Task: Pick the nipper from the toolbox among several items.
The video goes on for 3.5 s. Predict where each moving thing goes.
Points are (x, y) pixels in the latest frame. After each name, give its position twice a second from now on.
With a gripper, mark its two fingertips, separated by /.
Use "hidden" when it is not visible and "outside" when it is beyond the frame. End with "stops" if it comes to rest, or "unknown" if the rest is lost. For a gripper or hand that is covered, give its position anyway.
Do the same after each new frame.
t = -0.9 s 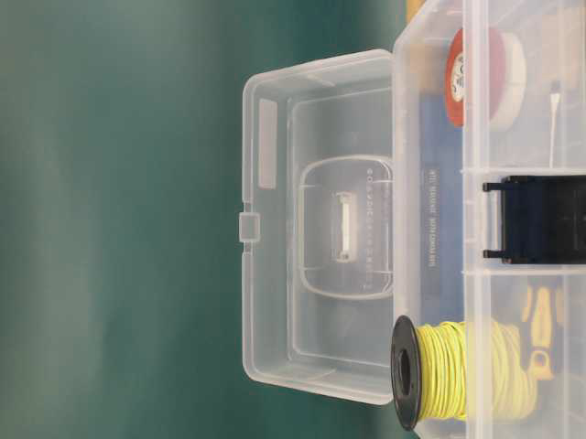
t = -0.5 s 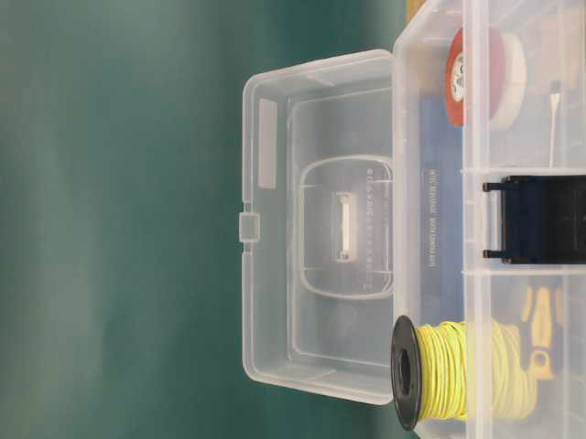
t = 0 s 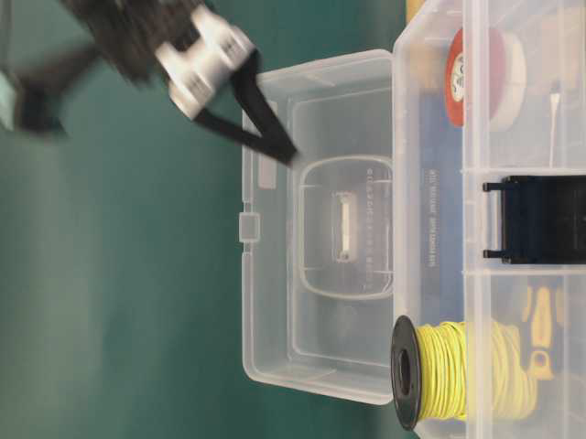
blue-handled nipper pliers: hidden hidden hidden hidden (366, 250) (328, 252) hidden hidden
black robot gripper: (294, 159)/(290, 162) (457, 219)/(454, 222) (497, 225)/(492, 226) (468, 226)/(463, 225) (372, 215)/(365, 212) (337, 200)/(326, 198) outside outside

